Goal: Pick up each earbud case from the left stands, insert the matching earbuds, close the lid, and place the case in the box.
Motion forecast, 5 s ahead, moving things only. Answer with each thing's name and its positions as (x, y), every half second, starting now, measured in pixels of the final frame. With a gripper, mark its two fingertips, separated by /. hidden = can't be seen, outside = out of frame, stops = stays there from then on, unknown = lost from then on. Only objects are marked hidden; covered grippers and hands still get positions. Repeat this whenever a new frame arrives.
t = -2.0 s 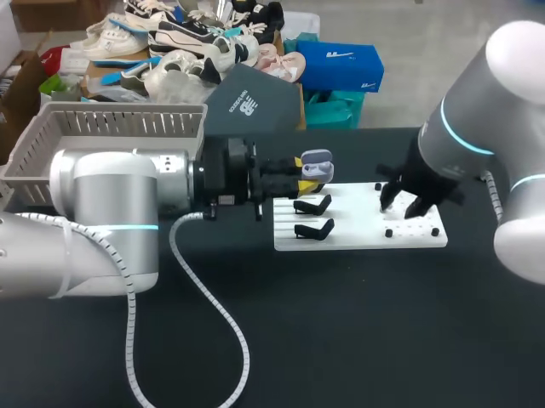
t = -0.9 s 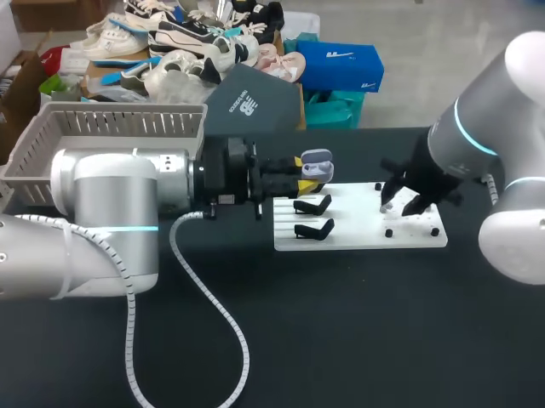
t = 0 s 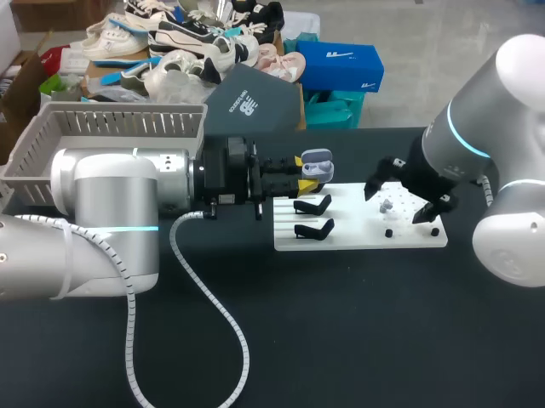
robot's right gripper: (371, 199)/(414, 220) (372, 200)/(415, 221) (370, 201)/(414, 221) (378, 206)/(400, 218) (376, 206)/(396, 216) (376, 206)/(395, 216) (379, 204)/(396, 213) (380, 206)/(395, 215) (382, 209)/(391, 213) (383, 209)/(390, 213) (382, 204)/(389, 208)

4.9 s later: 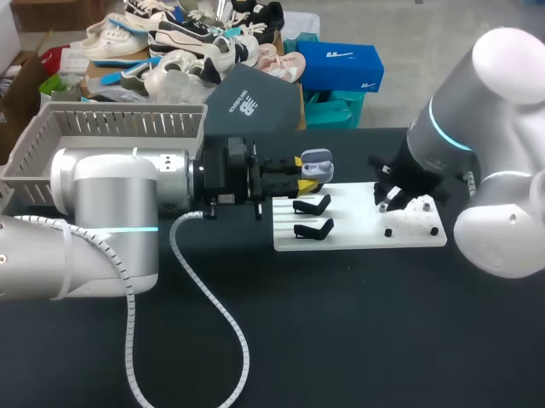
lavender earbud: (384, 204) (399, 212) (405, 229) (368, 215) (339, 194) (320, 174) (315, 168) (313, 169) stops
robot's right gripper: (381, 204)/(388, 208) (397, 212)/(405, 214) (403, 229)/(411, 229) (368, 216)/(376, 214) (334, 194)/(341, 189) (326, 171)/(333, 166) (322, 167)/(329, 162) (316, 168)/(322, 163) (312, 168)/(318, 163) stops

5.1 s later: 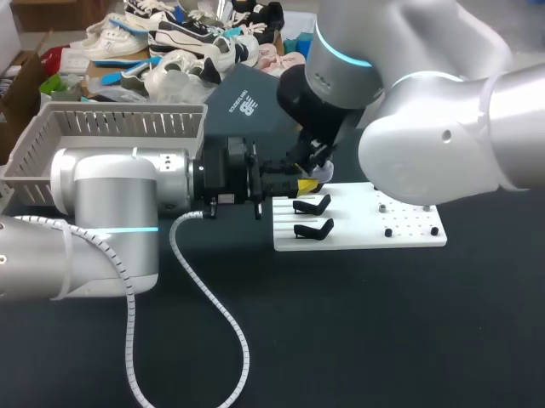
lavender earbud case: (318, 167) (318, 167) (318, 167) (318, 167) (318, 167) (318, 167) (318, 170) (263, 140) (180, 122) (160, 130) (158, 167)
robot's left gripper: (315, 169)/(317, 182) (315, 169)/(317, 182) (315, 169)/(317, 182) (315, 169)/(317, 182) (315, 169)/(317, 182) (315, 170)/(317, 183) (314, 169)/(316, 181) (262, 140)/(266, 153) (177, 122)/(183, 133) (154, 133)/(161, 142) (146, 133)/(157, 148)
robot's right gripper: (308, 170)/(317, 163) (307, 169)/(317, 161) (310, 159)/(321, 151) (320, 133)/(330, 125) (314, 141)/(324, 135) (318, 148)/(327, 142) (323, 151)/(333, 146) (361, 156)/(373, 152) (388, 180)/(398, 178) (390, 185)/(401, 184) (388, 186)/(400, 185)

